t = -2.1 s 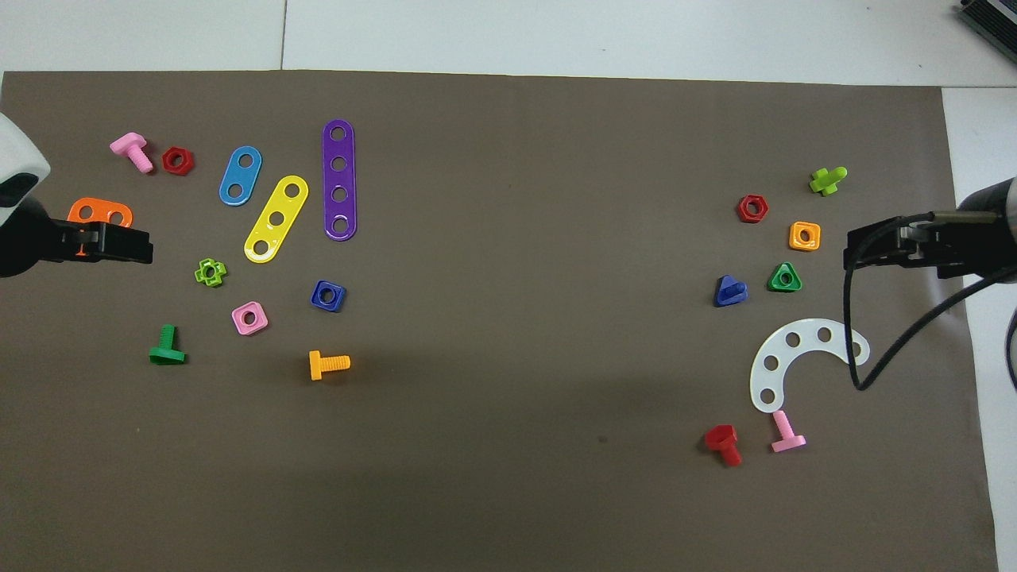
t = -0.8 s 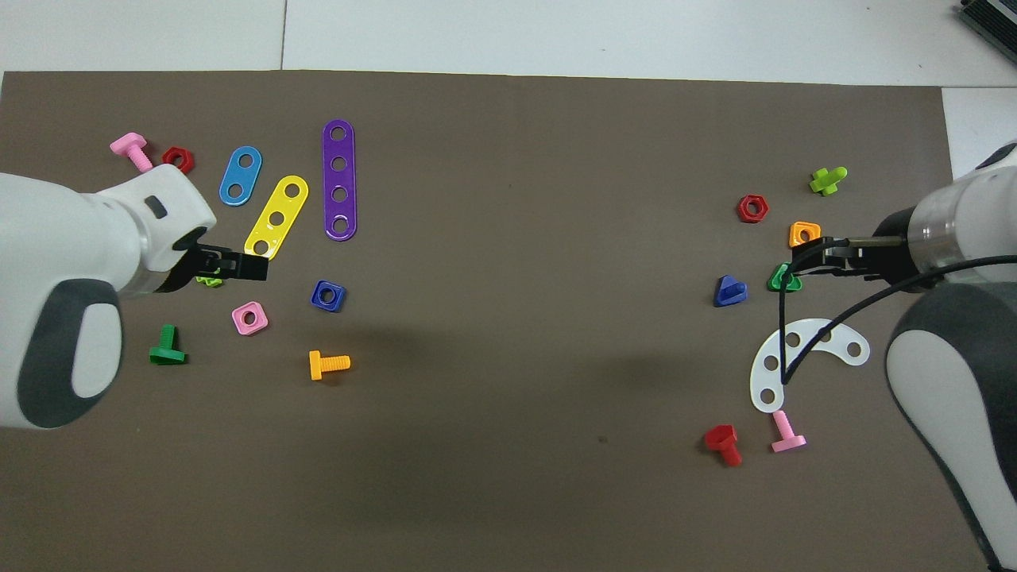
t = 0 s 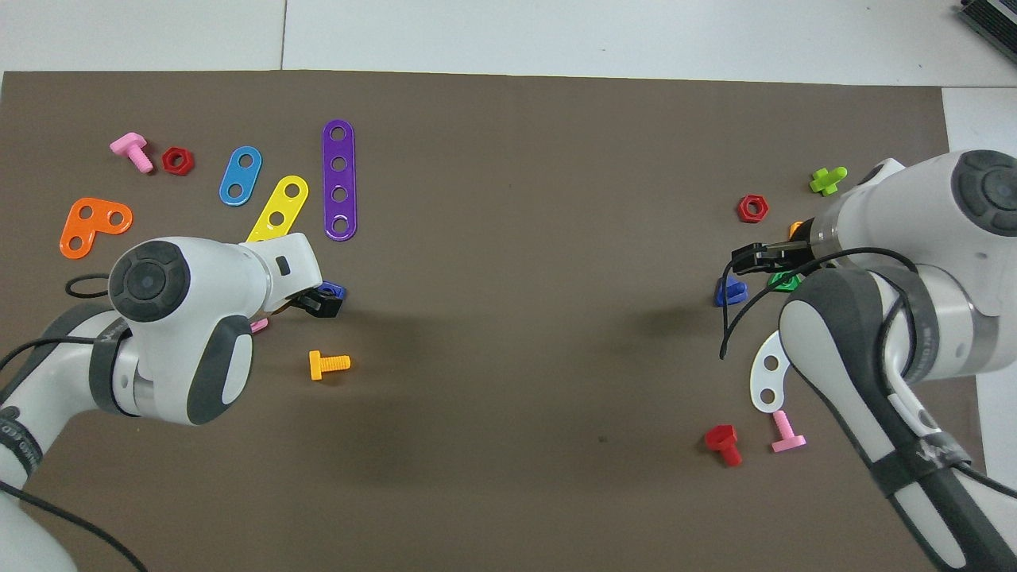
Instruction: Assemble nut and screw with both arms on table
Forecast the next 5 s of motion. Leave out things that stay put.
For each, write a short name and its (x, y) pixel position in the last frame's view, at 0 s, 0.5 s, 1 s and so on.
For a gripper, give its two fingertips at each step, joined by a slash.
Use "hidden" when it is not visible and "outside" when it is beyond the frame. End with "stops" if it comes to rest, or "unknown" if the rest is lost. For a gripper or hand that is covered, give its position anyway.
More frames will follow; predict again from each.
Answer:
blue square nut: (327, 296) hidden hidden (334, 297) (332, 259) (325, 244) (346, 247) (367, 251) (422, 267) (489, 296) hidden
blue triangular-head screw: (729, 291) (729, 291) (729, 291) (729, 291) (720, 291) (658, 297) (594, 310) (531, 324) stops
robot's left gripper: (327, 294)/(276, 271) (346, 301)/(300, 279) (340, 302)/(316, 290) (347, 292)/(319, 292) (344, 246)/(314, 256) (335, 231)/(305, 242) (345, 234)/(316, 245) (379, 236)/(351, 250) (424, 247)/(397, 263) (504, 285)/(477, 300) (542, 310)/(515, 323)
robot's right gripper: (800, 262)/(742, 265) (774, 265)/(723, 272) (767, 271)/(719, 278) (756, 277)/(724, 282) (743, 275)/(734, 276) (662, 284)/(652, 284) (564, 295)/(554, 293) (553, 307)/(530, 301) (669, 283)/(605, 268) (862, 271)/(786, 261) (957, 252)/(870, 246)

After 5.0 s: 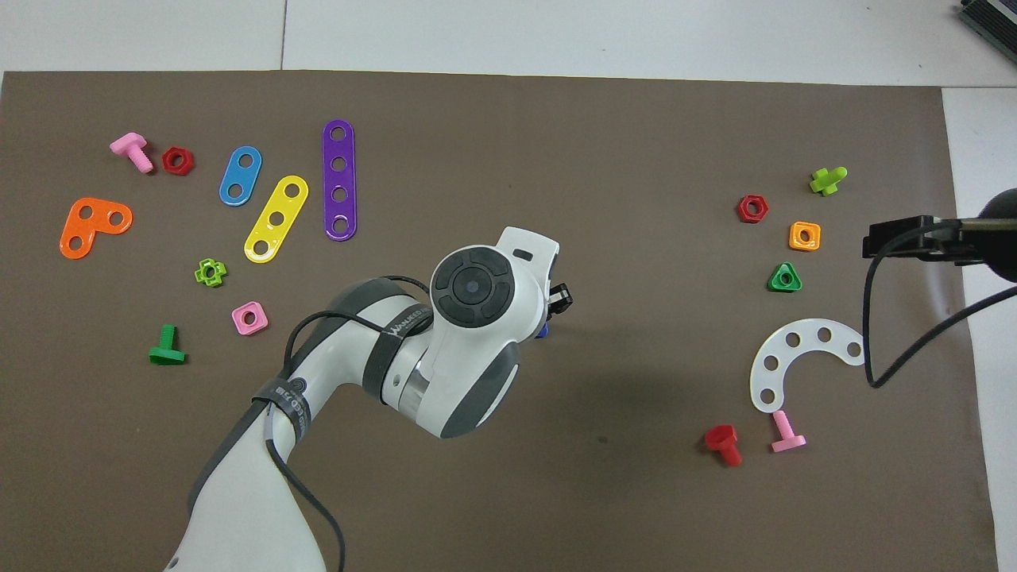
robot's left gripper: (542, 310)/(516, 323) (548, 314)/(522, 326) (549, 311)/(523, 323) (548, 312)/(521, 325) (539, 295)/(501, 315) (393, 262)/(349, 285) (175, 311)/(119, 319) (124, 268)/(32, 272) (109, 254)/(21, 262) (107, 258)/(17, 260) (110, 273)/(21, 273)
robot's right gripper: (957, 252)/(870, 246) (960, 266)/(872, 260) (949, 269)/(862, 265) stops

